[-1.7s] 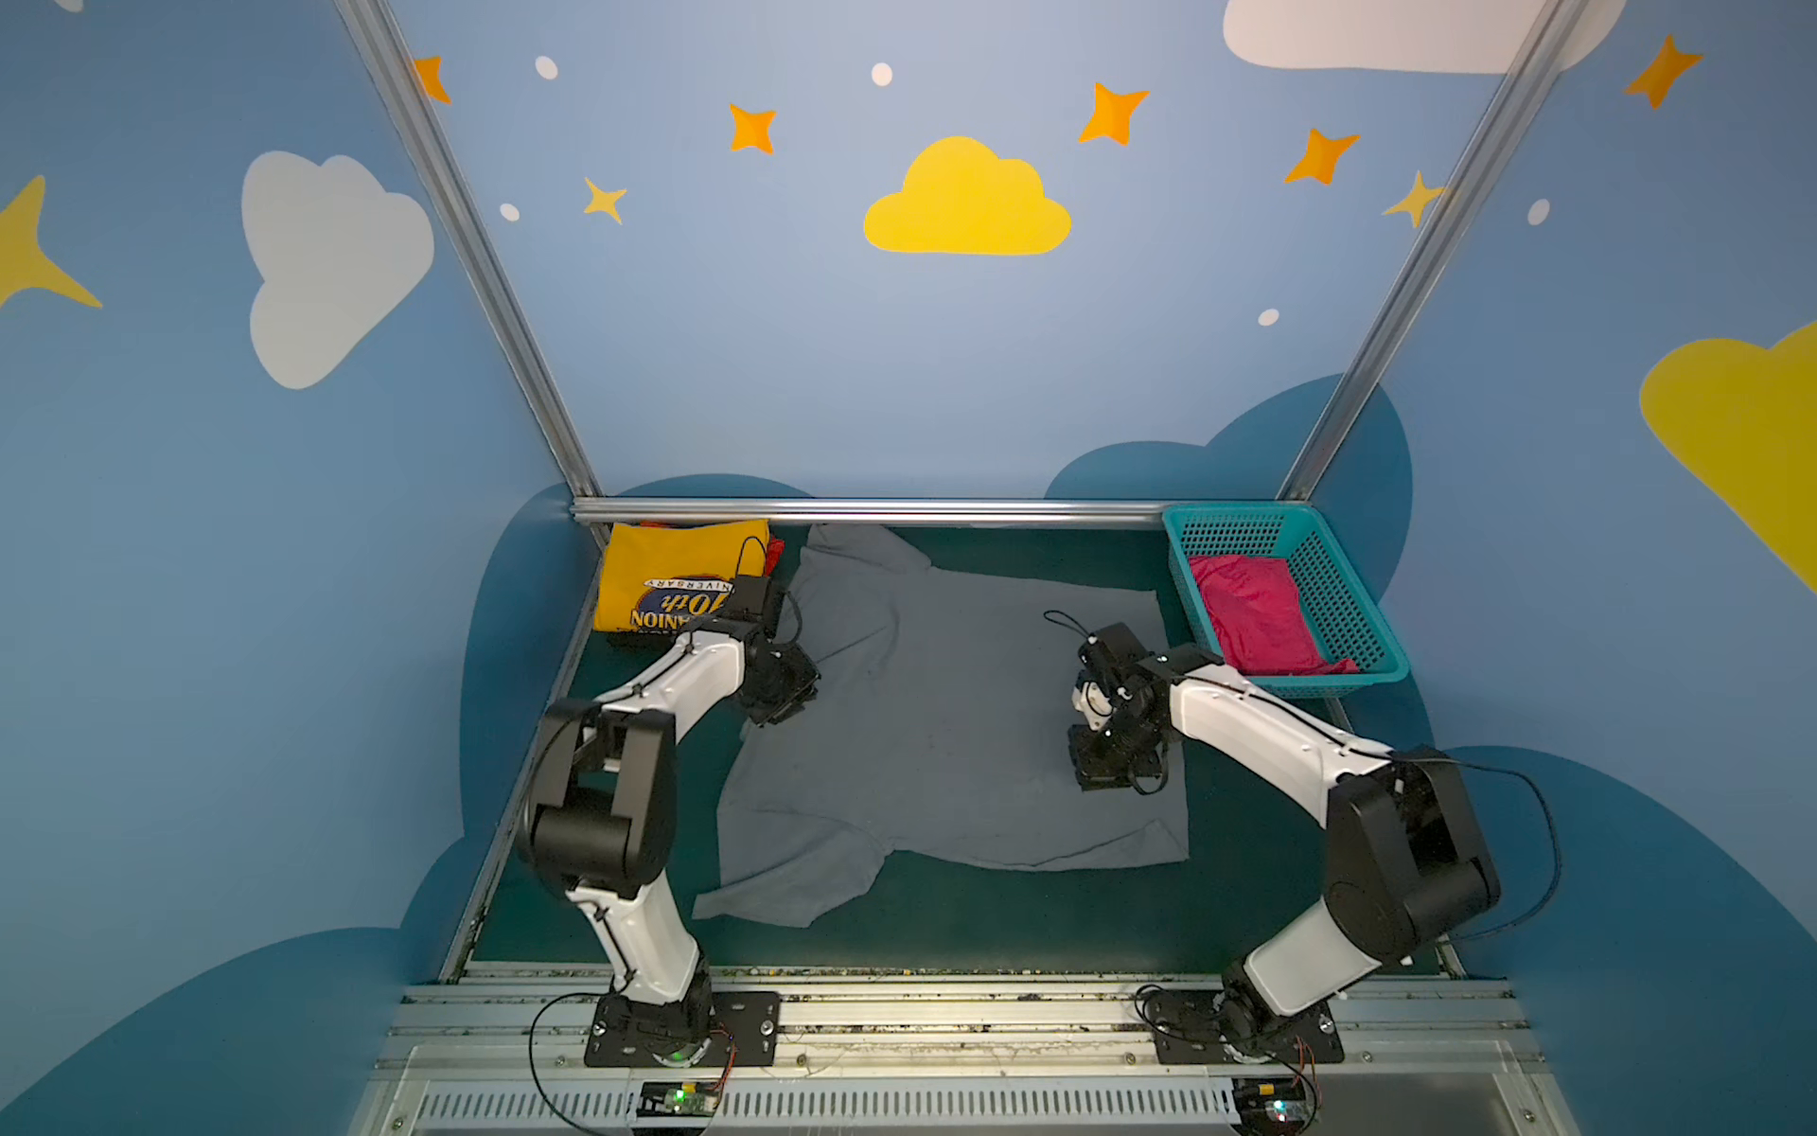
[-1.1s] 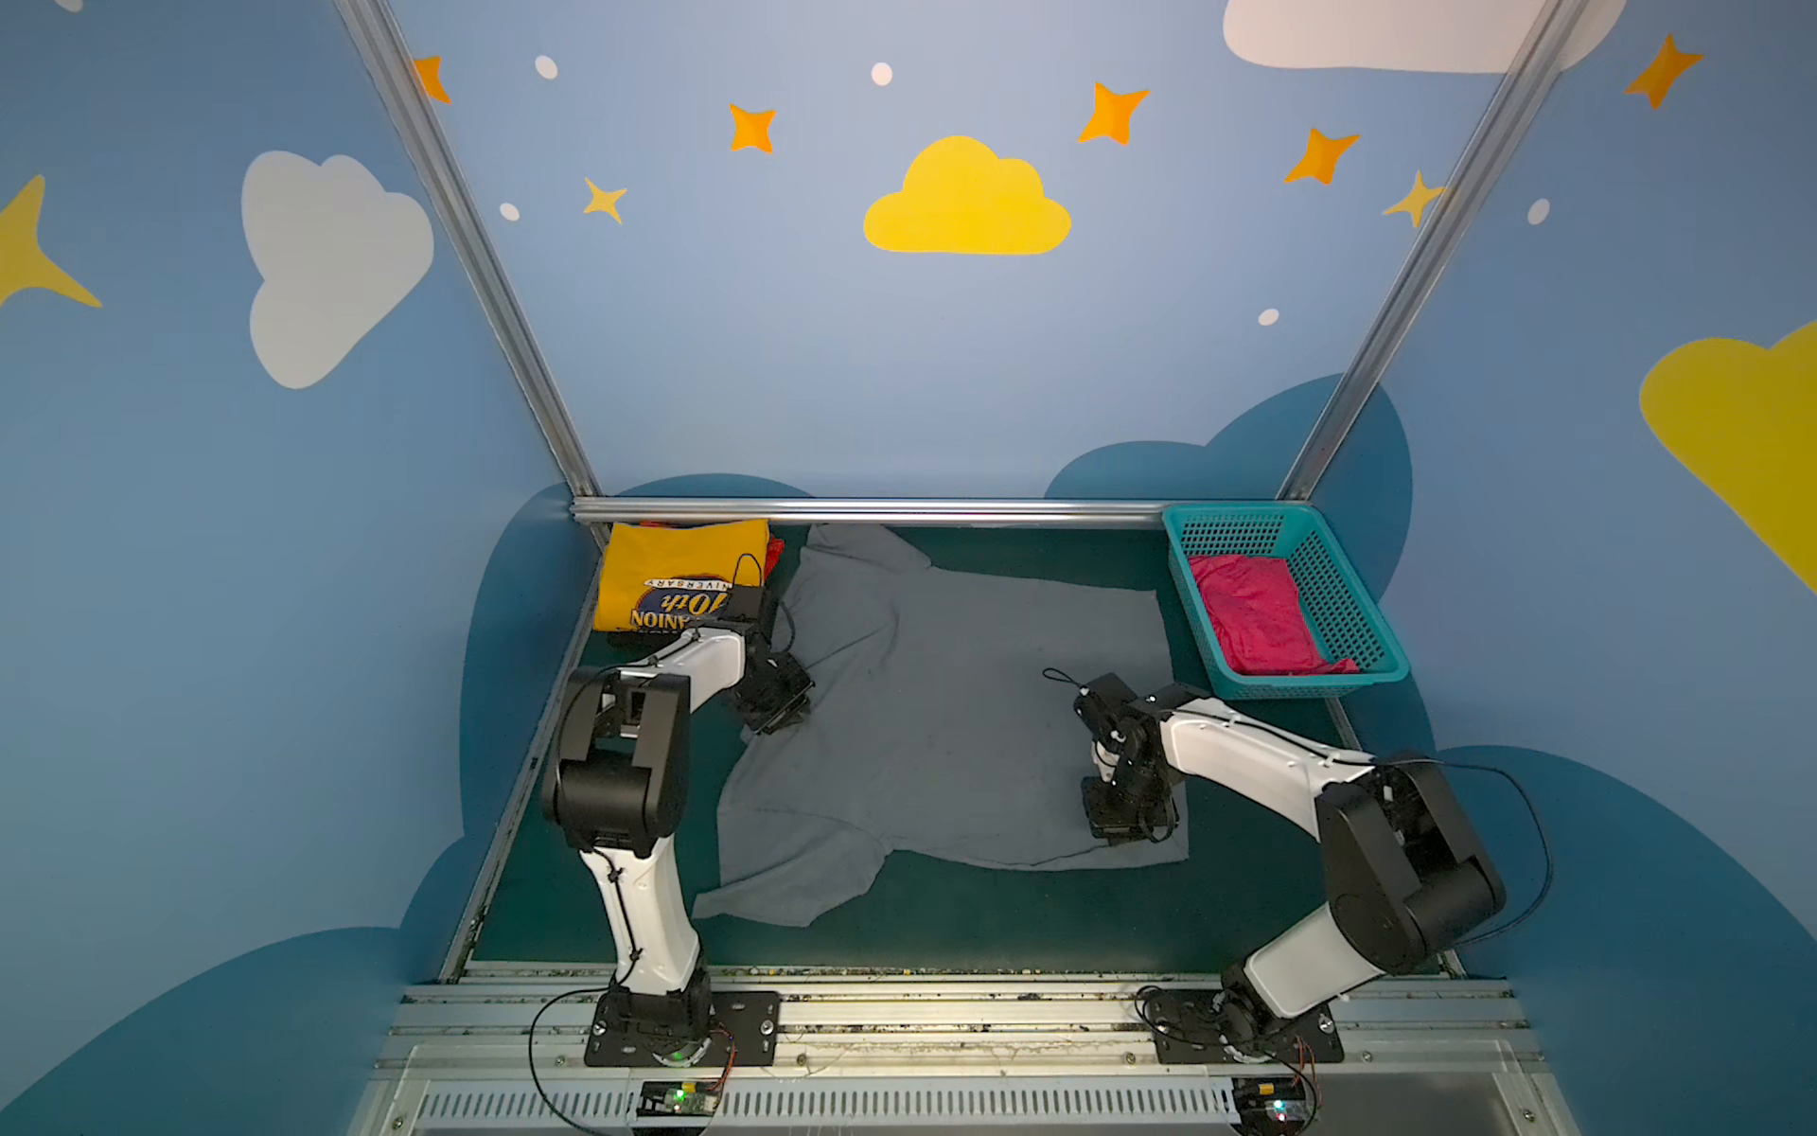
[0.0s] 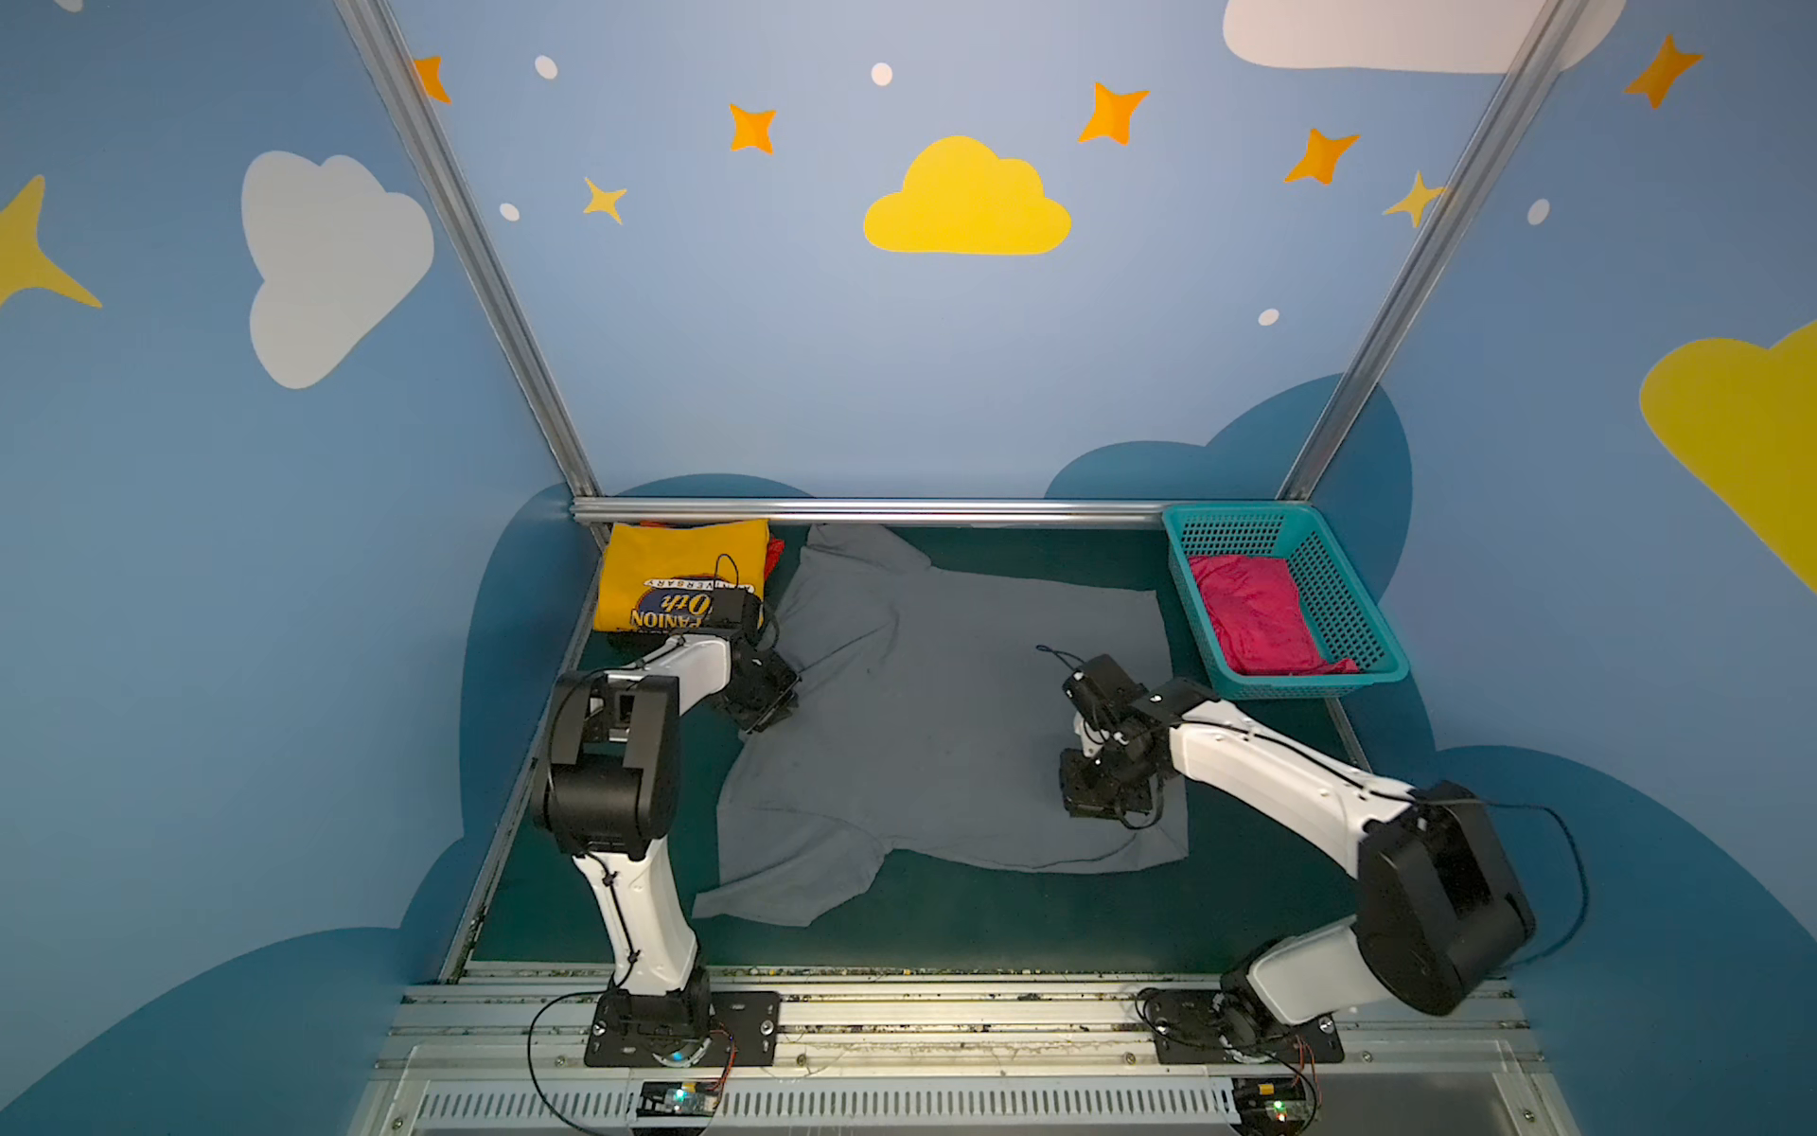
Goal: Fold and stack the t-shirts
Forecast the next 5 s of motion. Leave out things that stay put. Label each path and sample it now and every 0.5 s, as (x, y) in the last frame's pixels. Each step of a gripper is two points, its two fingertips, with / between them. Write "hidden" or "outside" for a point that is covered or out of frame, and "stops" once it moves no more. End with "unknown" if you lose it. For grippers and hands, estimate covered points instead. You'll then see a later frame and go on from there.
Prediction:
robot's left gripper: (789, 711)/(795, 705) (785, 710)/(792, 703) (777, 712)/(784, 705) (750, 659)/(759, 650) (780, 668)/(787, 663) (754, 714)/(757, 711) (761, 652)/(775, 641) (779, 590)/(810, 577) (773, 582)/(811, 570) stops
robot's right gripper: (1071, 811)/(1077, 812) (1113, 866)/(1114, 866) (1141, 876)/(1151, 879) (1059, 720)/(1082, 722) (1036, 712)/(1052, 712) (1035, 723)/(1052, 724) (1040, 688)/(1059, 689) (1074, 603)/(1093, 608) (1096, 597)/(1117, 605) (1114, 596)/(1141, 605) (1117, 601)/(1125, 605)

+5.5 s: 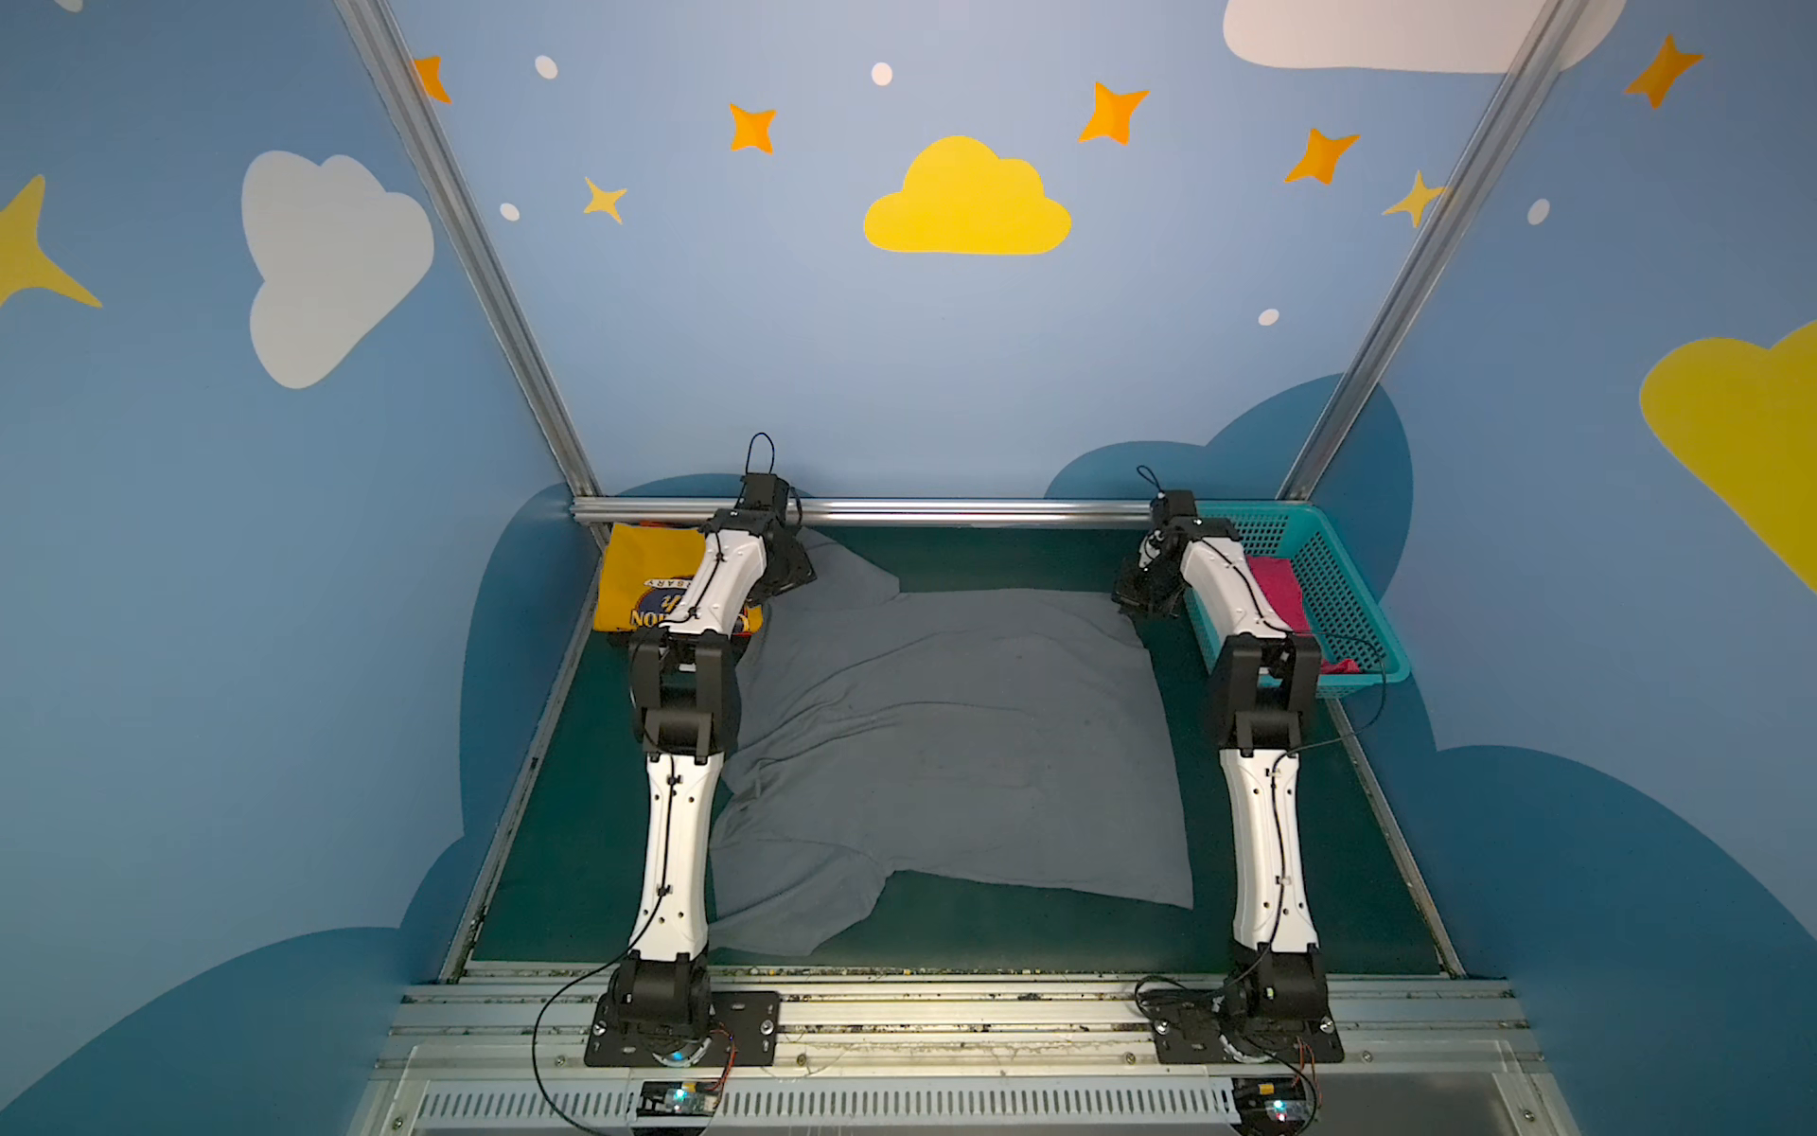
robot's left gripper: (764, 589)/(801, 577) (762, 587)/(798, 572) (779, 591)/(811, 577) (774, 591)/(805, 578) (786, 578)/(806, 571) (792, 575)/(792, 575) (781, 569)/(781, 569) (763, 591)/(764, 591) (747, 616)/(747, 616) (740, 633)/(759, 626) (759, 574)/(800, 564)
robot's right gripper: (1123, 607)/(1124, 607) (1143, 590)/(1144, 590) (1148, 587)/(1149, 587) (1141, 588)/(1141, 588) (1131, 590)/(1132, 590) (1130, 592)/(1131, 592) (1137, 594)/(1138, 595) (1148, 629)/(1149, 629) (1160, 657)/(1160, 657) (1152, 672)/(1168, 674) (1133, 650)/(1154, 651)

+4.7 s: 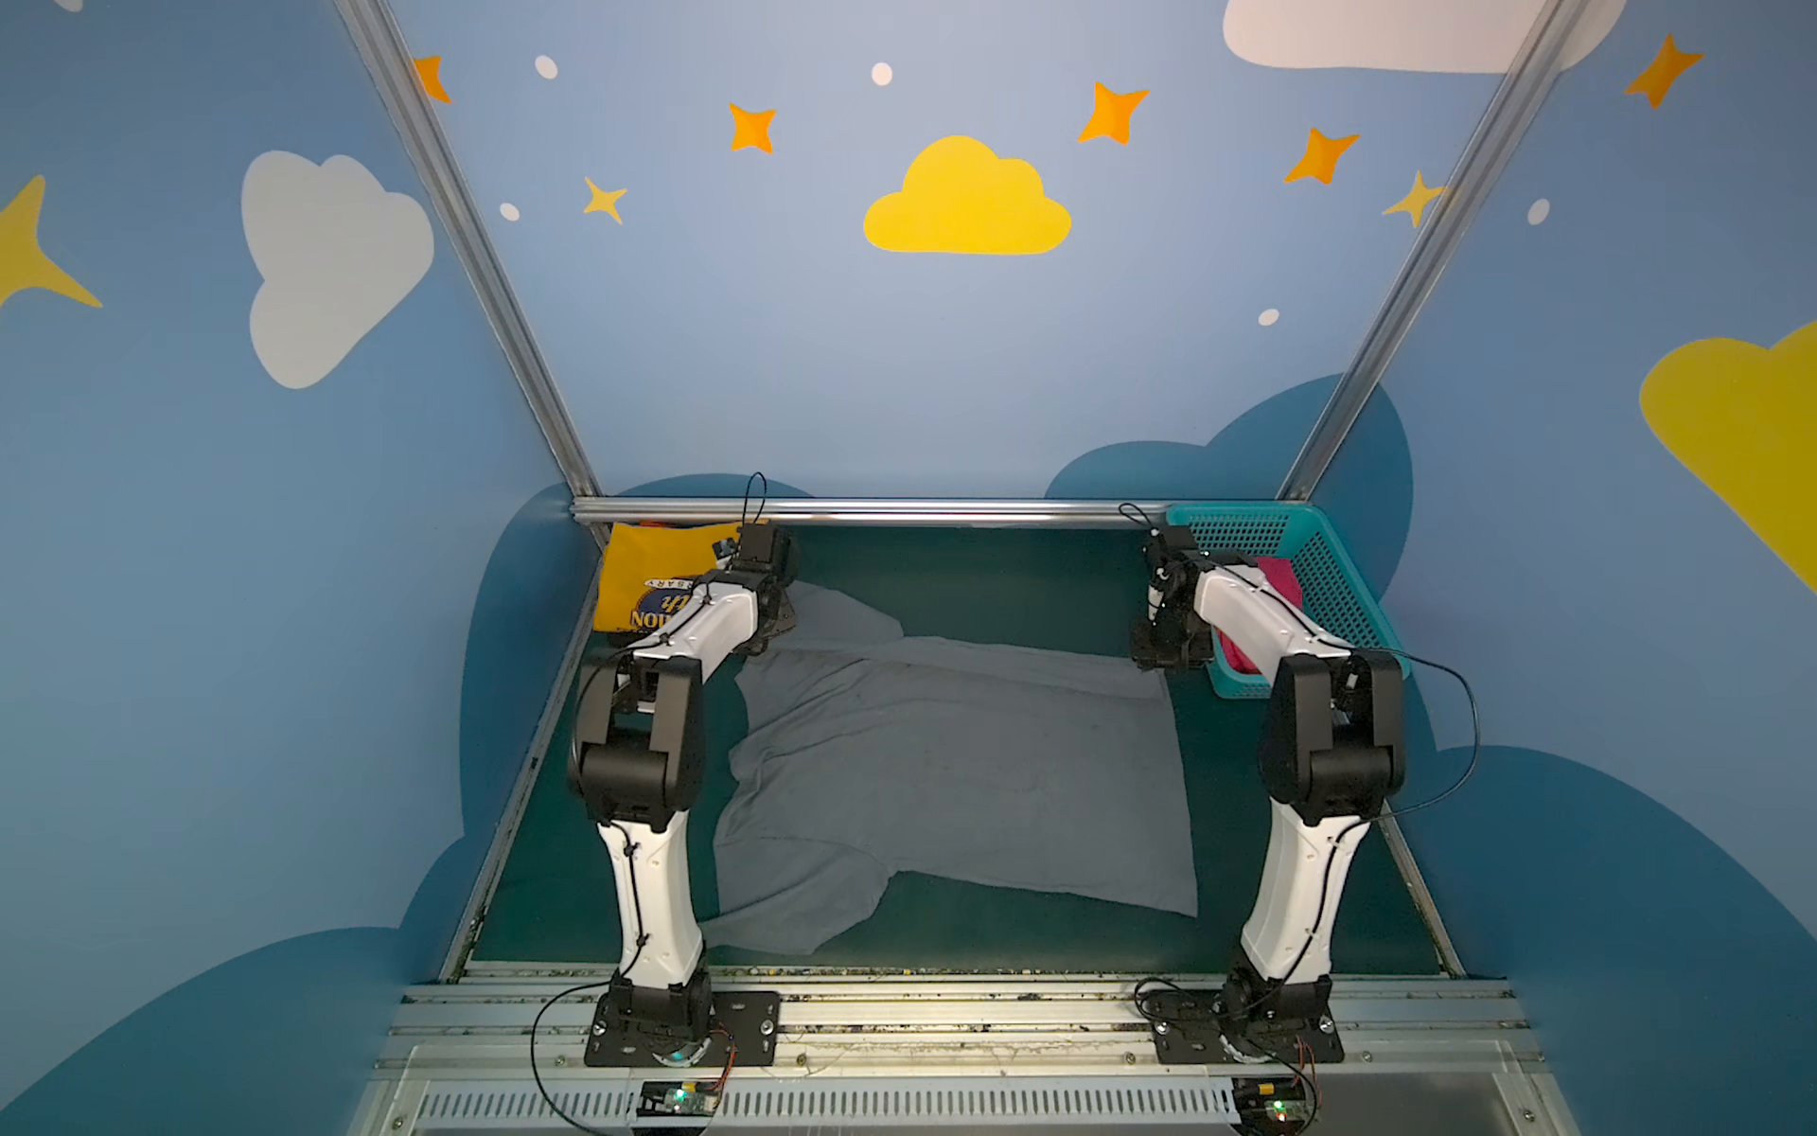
robot's left gripper: (741, 628)/(770, 619) (786, 580)/(809, 575) (806, 639)/(821, 634) (805, 607)/(834, 595) (810, 602)/(843, 591) (810, 608)/(836, 599) (812, 599)/(831, 593) (822, 597)/(823, 596) (813, 597)/(813, 597) (804, 666)/(804, 666) (802, 708)/(807, 707)
robot's right gripper: (1146, 666)/(1172, 666) (1112, 659)/(1114, 660) (1077, 689)/(1077, 689) (1075, 680)/(1075, 680) (1067, 660)/(1068, 660) (1076, 664)/(1076, 664) (1075, 669)/(1075, 669) (1076, 671)/(1077, 671) (1080, 675)/(1081, 675) (1082, 688)/(1082, 688) (1080, 703)/(1081, 703)

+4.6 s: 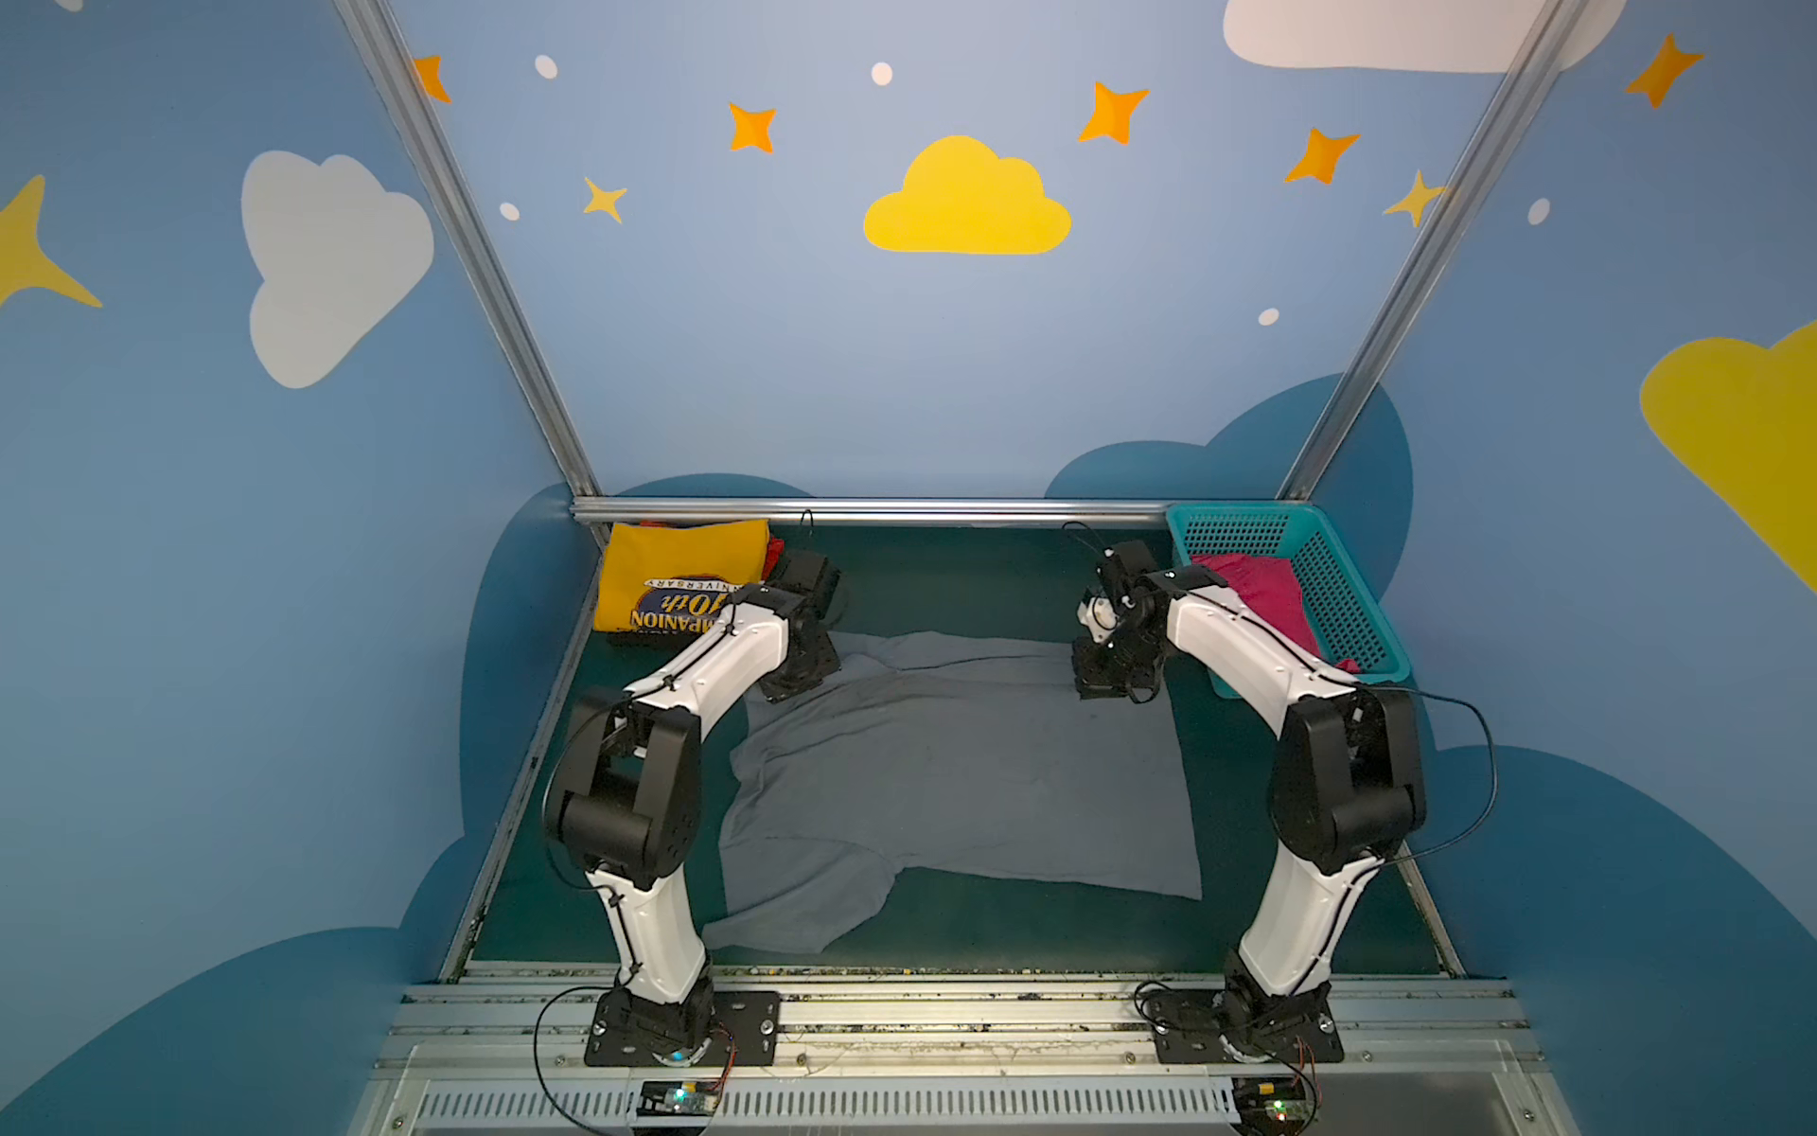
robot's left gripper: (802, 681)/(803, 681) (805, 714)/(811, 712) (772, 670)/(809, 659) (758, 677)/(796, 664) (758, 698)/(782, 689) (732, 714)/(755, 704) (727, 688)/(760, 672) (750, 687)/(781, 673) (759, 687)/(770, 683) (751, 703)/(756, 701) (757, 649)/(783, 637)
robot's right gripper: (1081, 694)/(1082, 694) (1077, 703)/(1078, 703) (991, 683)/(998, 683) (881, 675)/(895, 676) (857, 677)/(872, 681) (842, 693)/(853, 697) (849, 719)/(858, 721) (856, 716)/(856, 716) (863, 726)/(864, 726) (867, 741)/(878, 736) (845, 699)/(862, 693)

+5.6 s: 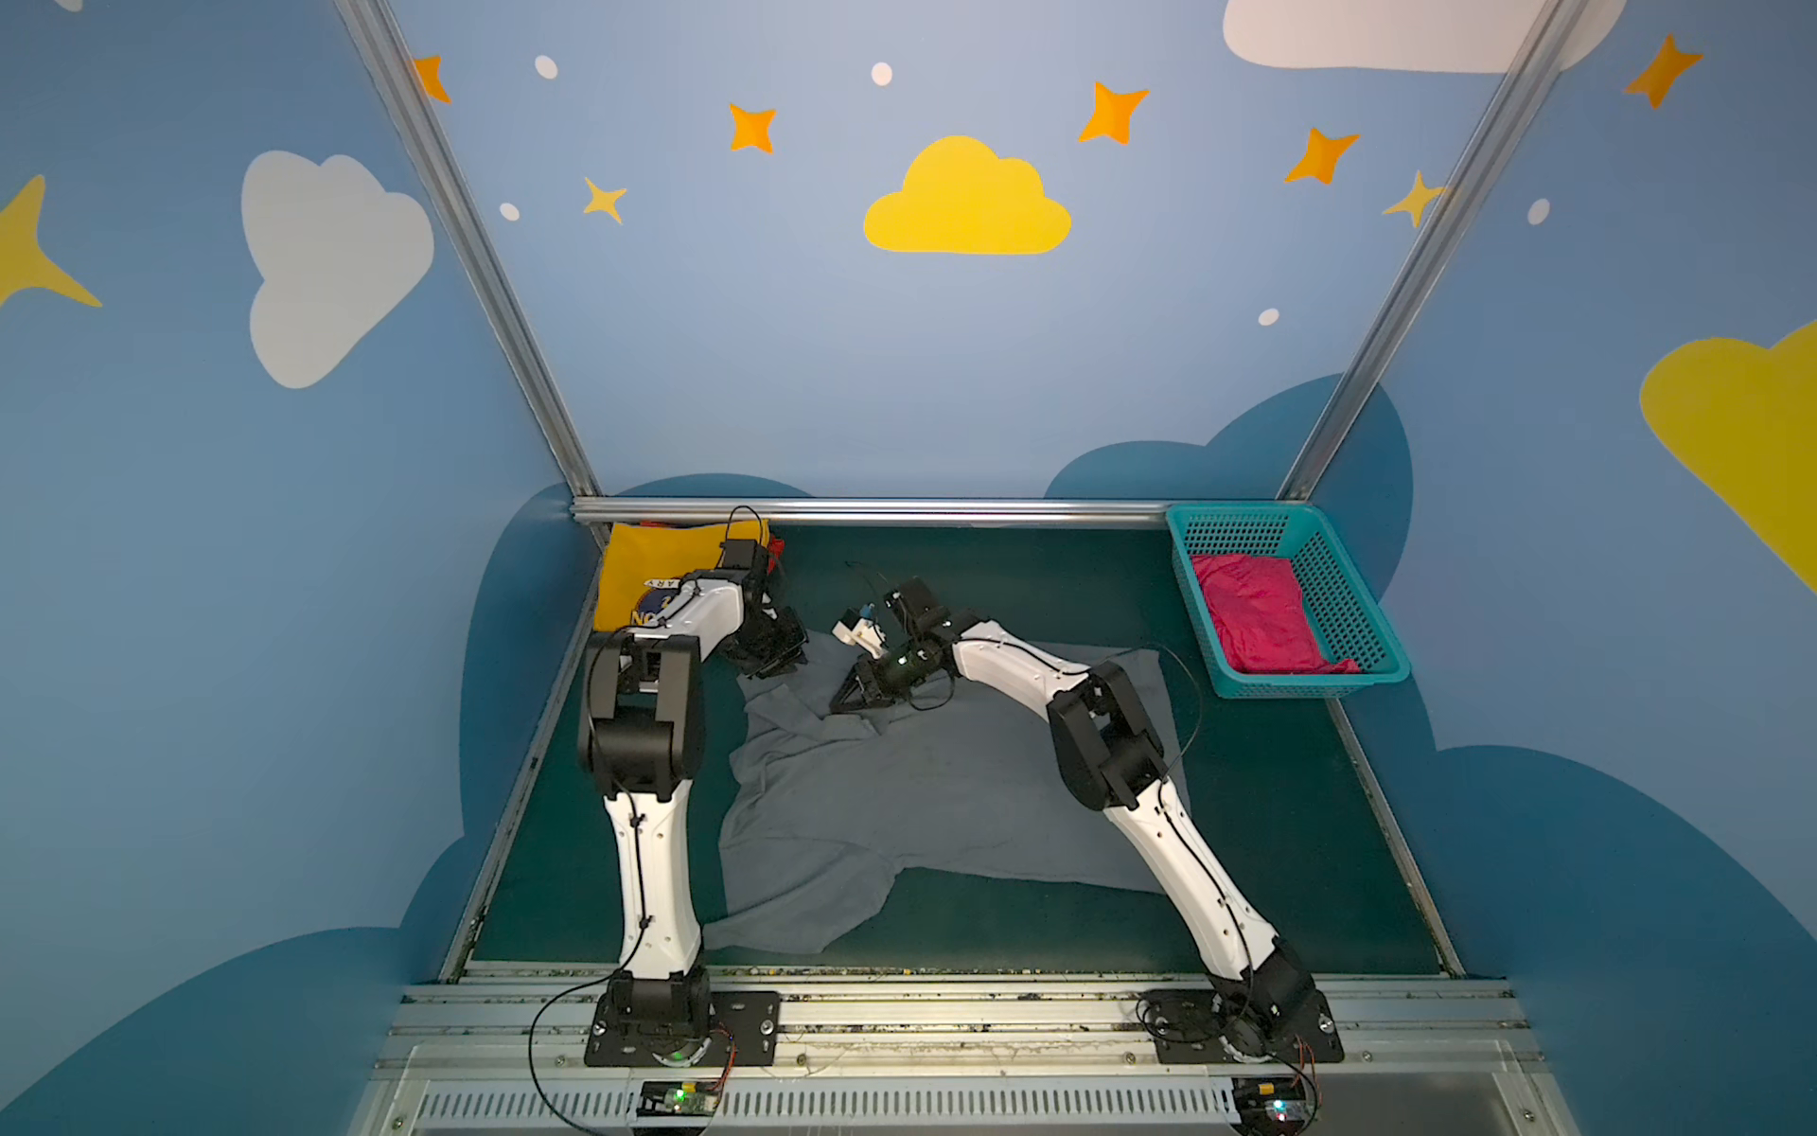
robot's left gripper: (796, 665)/(805, 660) (796, 663)/(804, 659) (795, 662)/(803, 658) (790, 668)/(798, 663) (785, 694)/(793, 690) (770, 696)/(793, 685) (777, 700)/(800, 689) (787, 701)/(790, 700) (773, 681)/(774, 681) (749, 740)/(760, 735) (729, 672)/(758, 659)
robot's right gripper: (831, 705)/(834, 706) (824, 731)/(826, 731) (828, 766)/(829, 766) (827, 736)/(829, 736) (825, 705)/(825, 706) (828, 703)/(828, 703) (831, 703)/(832, 703) (833, 701)/(834, 701) (833, 701)/(834, 701) (833, 701)/(834, 701) (846, 683)/(851, 686)

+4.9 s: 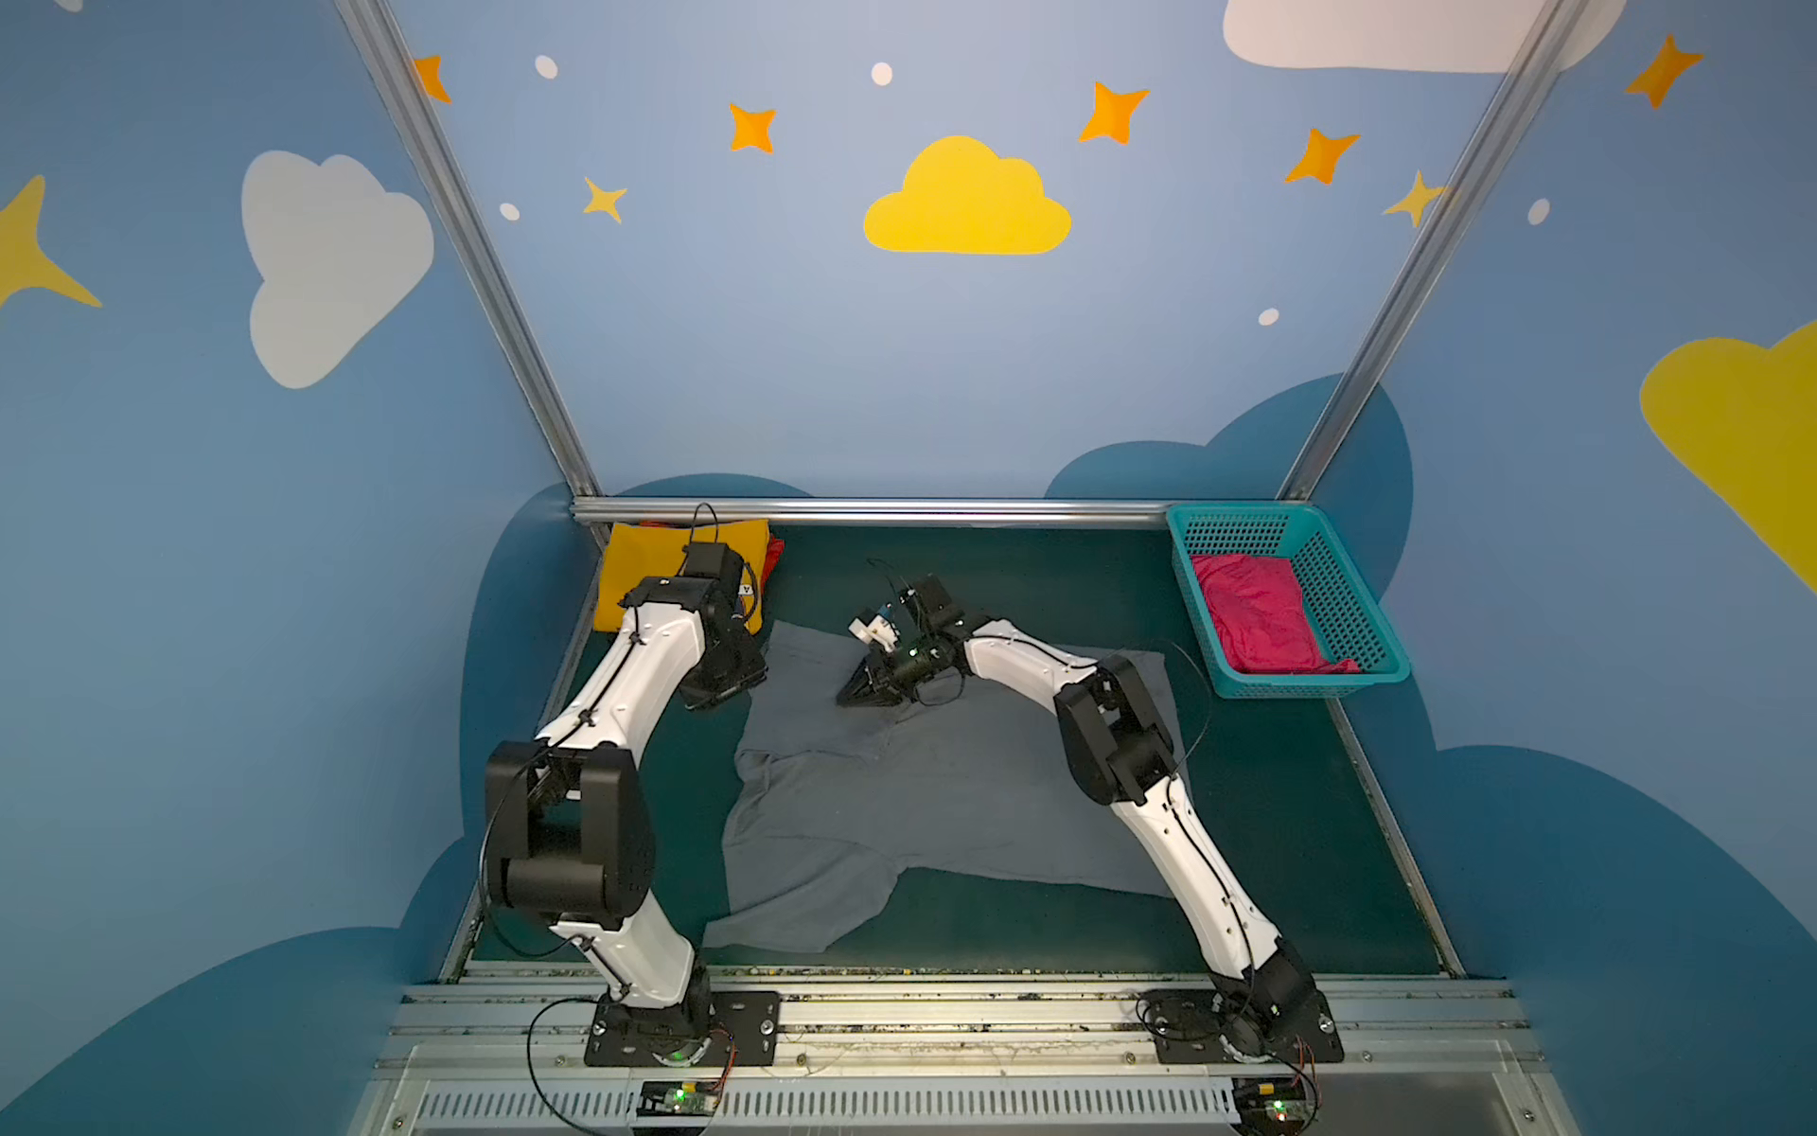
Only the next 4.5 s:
robot's left gripper: (720, 699)/(751, 686) (807, 644)/(821, 638) stops
robot's right gripper: (838, 697)/(843, 700) (918, 600)/(926, 603) (1093, 634)/(1113, 639) (1131, 650)/(1153, 653) (1136, 659)/(1156, 662) (1134, 657)/(1149, 660) (1138, 665)/(1142, 666) (1148, 673)/(1148, 673) (1161, 700)/(1165, 700) (1156, 687)/(1179, 688)

